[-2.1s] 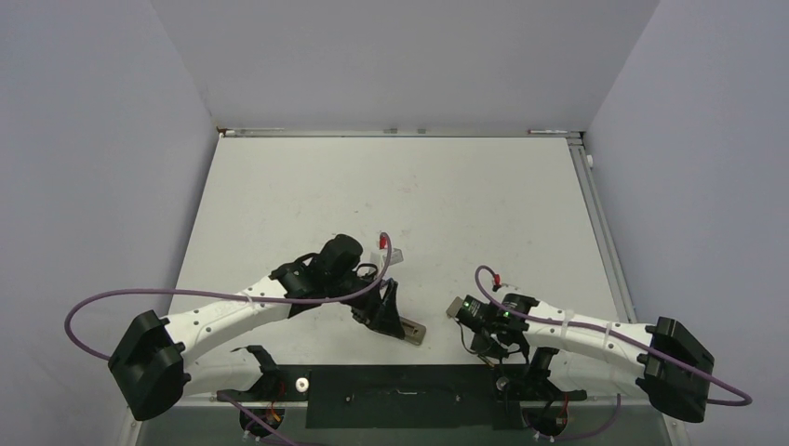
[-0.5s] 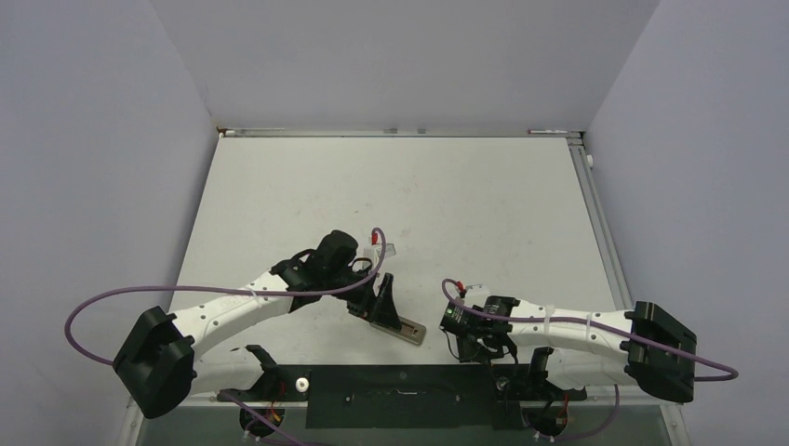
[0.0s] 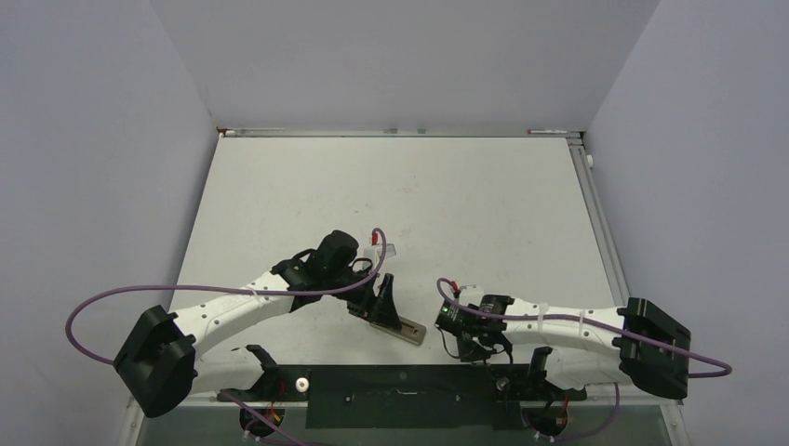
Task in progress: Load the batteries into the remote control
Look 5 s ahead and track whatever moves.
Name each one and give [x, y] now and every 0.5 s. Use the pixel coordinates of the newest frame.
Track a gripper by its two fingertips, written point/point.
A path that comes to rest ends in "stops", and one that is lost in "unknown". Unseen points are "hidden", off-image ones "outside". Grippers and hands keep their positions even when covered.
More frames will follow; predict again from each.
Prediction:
robot's left gripper: [388, 322]/[401, 327] [388, 322]/[401, 327] [388, 322]/[401, 328] [388, 322]/[401, 328] [386, 320]/[400, 325] [373, 305]/[390, 306] [369, 304]/[388, 303] [373, 315]/[394, 314] [381, 327]/[403, 328] [382, 327]/[403, 328] [365, 307]/[386, 306]
robot's right gripper: [468, 360]/[469, 360] [460, 359]/[479, 357] [468, 363]/[495, 365] [466, 367]/[482, 368] [464, 364]/[479, 365] [450, 339]/[464, 340] [446, 332]/[460, 332] [447, 328]/[461, 329] [447, 328]/[461, 328] [438, 325]/[452, 324] [422, 321]/[435, 320]

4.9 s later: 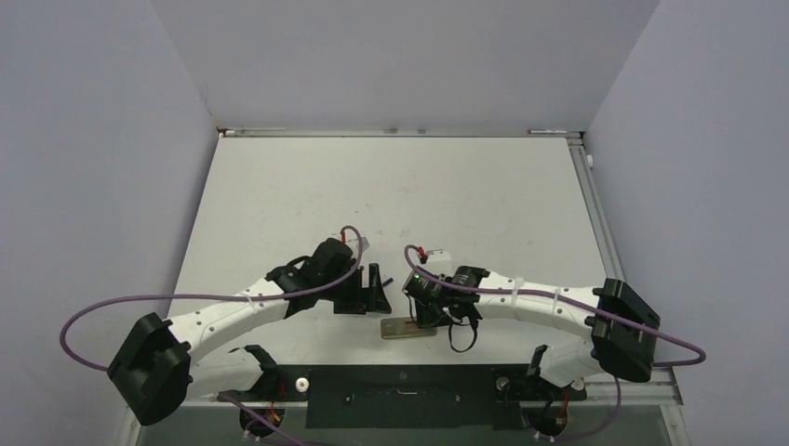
robot's left gripper: [368, 311]/[390, 310] [357, 306]/[378, 304] [354, 308]/[375, 306] [353, 309]/[375, 307] [353, 308]/[375, 306] [353, 310]/[374, 307] stops

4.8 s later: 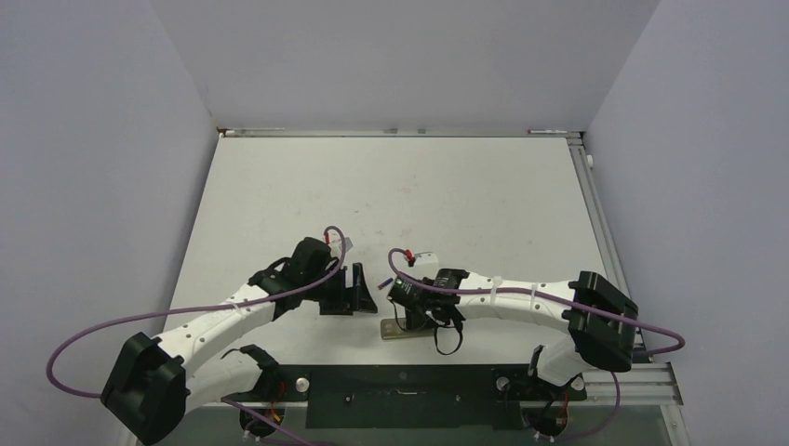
robot's left gripper: [355, 312]/[376, 310] [363, 322]/[384, 320] [370, 332]/[387, 329] [378, 330]/[389, 328] stops
robot's right gripper: [416, 324]/[429, 322] [418, 319]/[426, 318] [417, 321]/[424, 320] [419, 323]/[426, 322] [419, 322]/[426, 322] [419, 323]/[424, 322] [418, 326]/[422, 326] [418, 330]/[422, 329] [418, 331]/[422, 330] [415, 331]/[418, 331] [413, 337]/[414, 337]

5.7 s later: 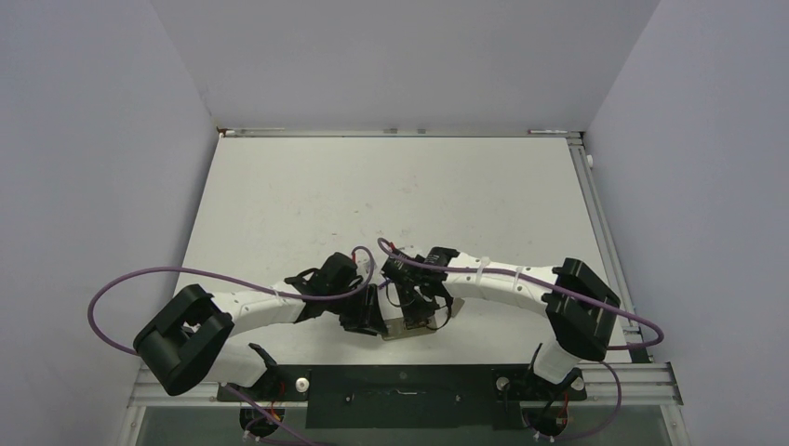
robot's left gripper: [379, 333]/[387, 333] [379, 332]/[388, 331] [381, 332]/[391, 331] [382, 332]/[392, 332] [383, 332]/[393, 331] [383, 333]/[393, 332] [382, 333]/[394, 332] [377, 333]/[390, 332] [381, 344]/[394, 343] [391, 348]/[405, 348] [394, 339]/[409, 338]
robot's right gripper: [409, 321]/[413, 320] [416, 313]/[421, 312] [422, 321]/[425, 320] [420, 326]/[422, 325] [420, 327]/[423, 326] [416, 327]/[418, 326] [416, 327]/[418, 326] [418, 322]/[421, 321] [423, 305]/[427, 304] [433, 299]/[434, 299] [431, 305]/[432, 305]

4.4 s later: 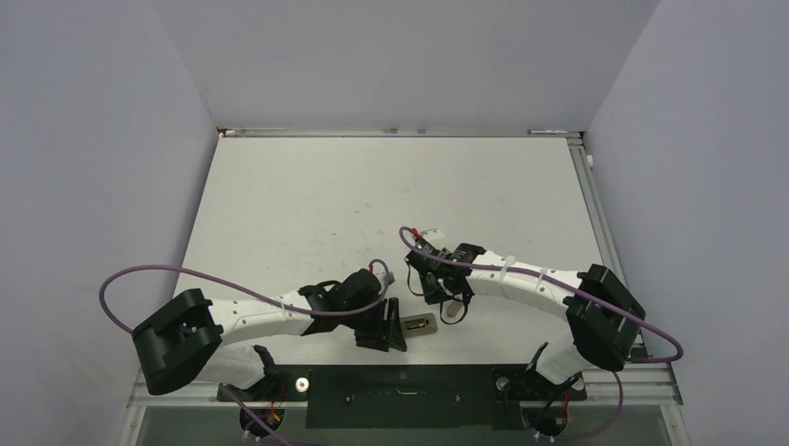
robot's left gripper: [390, 349]/[405, 348] [394, 341]/[409, 339] [395, 329]/[411, 327] [409, 317]/[424, 317] [416, 311]/[432, 312] [399, 305]/[417, 309] [391, 316]/[408, 322] [393, 322]/[408, 328] [396, 322]/[409, 328] [399, 326]/[411, 332] [405, 329]/[411, 331]
robot's right gripper: [432, 299]/[433, 299] [431, 303]/[432, 303] [433, 322]/[434, 322] [432, 326]/[433, 326] [447, 324]/[448, 324] stops

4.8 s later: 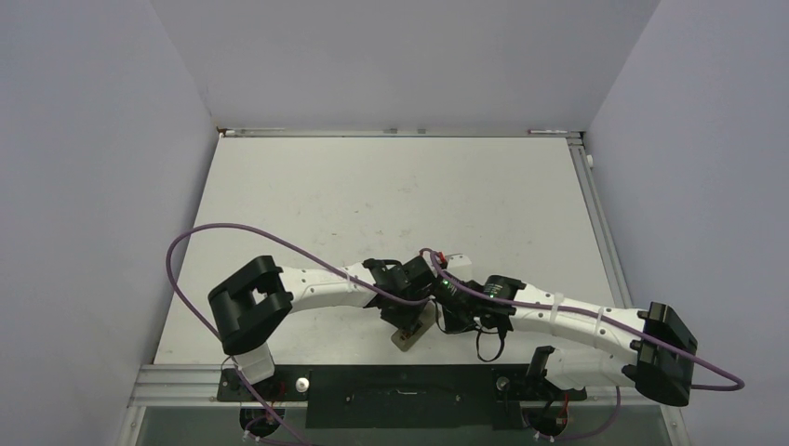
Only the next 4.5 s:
robot's left gripper: [404, 328]/[411, 332] [405, 329]/[411, 332] [404, 328]/[411, 331] [396, 317]/[411, 325] [390, 323]/[407, 330] [386, 352]/[400, 356] [393, 358]/[395, 358] [398, 353]/[398, 353] [391, 345]/[392, 345] [379, 334]/[379, 334]
robot's right gripper: [448, 326]/[448, 326] [448, 327]/[449, 327] [448, 326]/[451, 325] [443, 320]/[451, 319] [451, 305]/[458, 304] [445, 293]/[446, 293] [436, 294]/[437, 294] [437, 302]/[438, 302] [435, 305]/[436, 304] [434, 315]/[435, 315]

